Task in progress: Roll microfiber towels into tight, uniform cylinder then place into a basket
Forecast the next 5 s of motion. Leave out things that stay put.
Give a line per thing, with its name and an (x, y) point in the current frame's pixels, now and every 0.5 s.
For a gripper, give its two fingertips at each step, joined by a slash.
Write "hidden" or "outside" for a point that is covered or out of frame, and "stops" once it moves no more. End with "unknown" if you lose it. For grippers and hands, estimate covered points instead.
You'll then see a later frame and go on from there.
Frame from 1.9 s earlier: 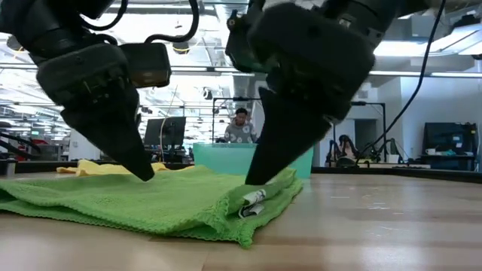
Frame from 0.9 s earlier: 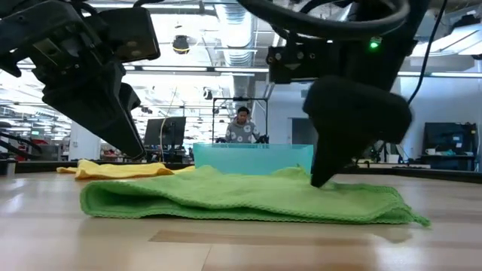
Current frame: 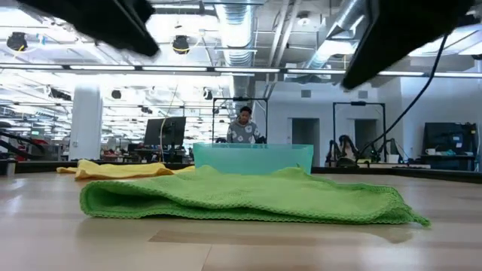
green microfiber towel: (247, 196) (247, 196) (247, 196) (247, 196) (247, 196) (247, 196) (242, 189) (236, 183) (219, 131) (209, 117) (209, 149)
robot's left gripper: (155, 48)/(141, 40) (120, 35)/(98, 29) (113, 39)/(68, 25) (131, 56)/(51, 32) (148, 175)/(91, 209) (154, 192)/(115, 224) (130, 214)/(125, 218) (113, 181)/(112, 182) (107, 84)/(107, 84) (120, 65)/(120, 66) (154, 123)/(154, 123)
robot's right gripper: (348, 88)/(347, 88) (372, 56)/(370, 57) (375, 40)/(361, 51) (405, 118)/(373, 115) (395, 176)/(363, 162) (407, 246)/(374, 213) (390, 237)/(380, 227) (373, 202)/(372, 202) (340, 80)/(339, 80) (316, 42)/(316, 42) (296, 100)/(297, 100)

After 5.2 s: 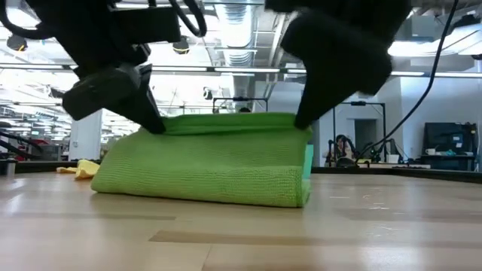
green microfiber towel: (209, 162) (209, 164) (209, 165) (211, 174) (212, 179) (215, 182) (221, 183) (224, 184) stops
robot's left gripper: (158, 130)/(158, 130) (170, 135)/(170, 136) (167, 135)/(167, 142) (170, 118)/(165, 127) (171, 152)/(164, 163) (167, 177)/(163, 187) (165, 187)/(168, 190) (169, 187)/(172, 189) (168, 188)/(171, 190) (169, 187)/(171, 190) (166, 132)/(161, 130)
robot's right gripper: (303, 128)/(303, 128) (302, 133)/(302, 133) (298, 133)/(298, 133) (293, 143)/(293, 143) (297, 151)/(300, 149) (316, 134)/(322, 129) (286, 108)/(290, 109) (262, 142)/(263, 142) (280, 168)/(280, 168) (320, 209)/(320, 209) (321, 213)/(322, 213)

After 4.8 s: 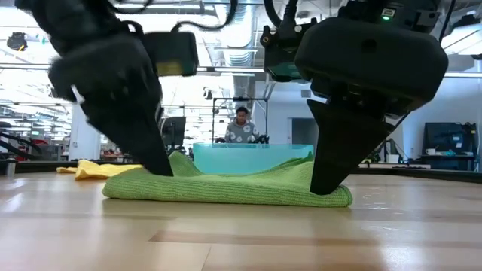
robot's left gripper: (168, 173)/(167, 175) (168, 126)/(159, 126) (156, 181)/(147, 188) (146, 181)/(134, 190) (149, 139)/(136, 147) (140, 104)/(121, 113) (121, 46)/(101, 54) (103, 37)/(79, 42) (99, 95)/(75, 113) (98, 133)/(74, 151) (127, 138)/(85, 165)
robot's right gripper: (321, 212)/(321, 211) (321, 214)/(321, 214) (322, 215)/(322, 215) (320, 215)/(321, 214) (310, 197)/(310, 196) (297, 178)/(298, 176) (325, 32)/(325, 34) outside (363, 76)/(361, 76) (343, 107)/(335, 105) (332, 134)/(322, 125)

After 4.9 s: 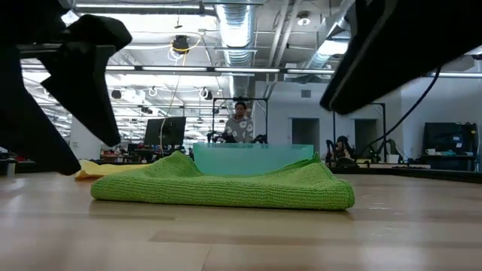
green microfiber towel: (223, 186) (223, 186) (223, 186) (223, 186) (221, 184) (211, 179) (196, 174) (189, 169) (182, 164) (178, 161) (182, 167)
robot's left gripper: (118, 143)/(80, 168) (130, 153)/(93, 187) (139, 172)/(108, 207) (143, 189)/(117, 222) (132, 204)/(121, 218) (120, 203)/(119, 205) (87, 185)/(86, 185) (89, 187)/(88, 187) (78, 162)/(77, 161) (51, 161)/(50, 160) (100, 165)/(100, 165)
robot's right gripper: (334, 117)/(323, 112) (323, 168)/(317, 154) (323, 187)/(317, 171) (326, 195)/(319, 178) (326, 217)/(320, 200) (312, 215)/(312, 214) (296, 163)/(296, 165) (289, 146)/(289, 149) (316, 142)/(315, 146) (313, 132)/(314, 135) (299, 183)/(300, 184)

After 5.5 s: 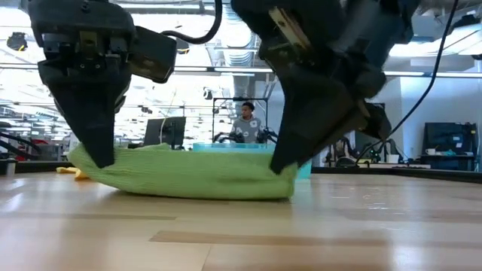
robot's left gripper: (103, 166)/(103, 165) (112, 164)/(112, 164) (115, 163)/(115, 163) (117, 163)/(117, 163) (105, 166)/(100, 164) (97, 135)/(81, 135) (150, 141)/(139, 145) (157, 156)/(150, 162) (148, 168)/(143, 175) (133, 189)/(129, 196) (132, 190)/(127, 198)
robot's right gripper: (276, 172)/(277, 172) (265, 163)/(266, 163) (263, 166)/(264, 166) (259, 172)/(260, 172) (262, 173)/(263, 174) (261, 173)/(262, 174) (264, 174)/(265, 175) (264, 175)/(265, 175) (263, 175)/(265, 175) (261, 176)/(265, 177) (248, 151)/(259, 156)

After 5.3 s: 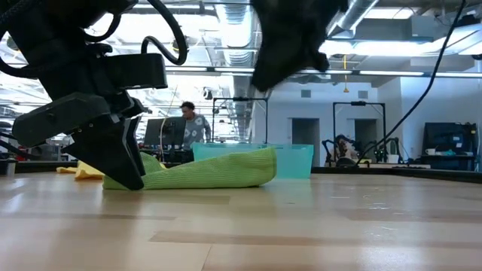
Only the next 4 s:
green microfiber towel: (191, 171) (191, 171) (191, 173) (187, 178) (183, 180) (182, 180) (181, 175) stops
robot's left gripper: (129, 191)/(124, 199) (129, 192)/(124, 199) (128, 192)/(123, 199) (124, 191)/(118, 200) (100, 194)/(90, 204) (96, 196)/(85, 206) (95, 197)/(85, 207) (97, 195)/(87, 204) (97, 195)/(88, 204)
robot's right gripper: (252, 85)/(260, 91) (234, 134)/(234, 130) (241, 158)/(242, 157) (249, 188)/(250, 187) (248, 194)/(249, 194) (263, 199)/(265, 199) (309, 203)/(309, 202) (283, 127)/(283, 127) (271, 119)/(261, 114)

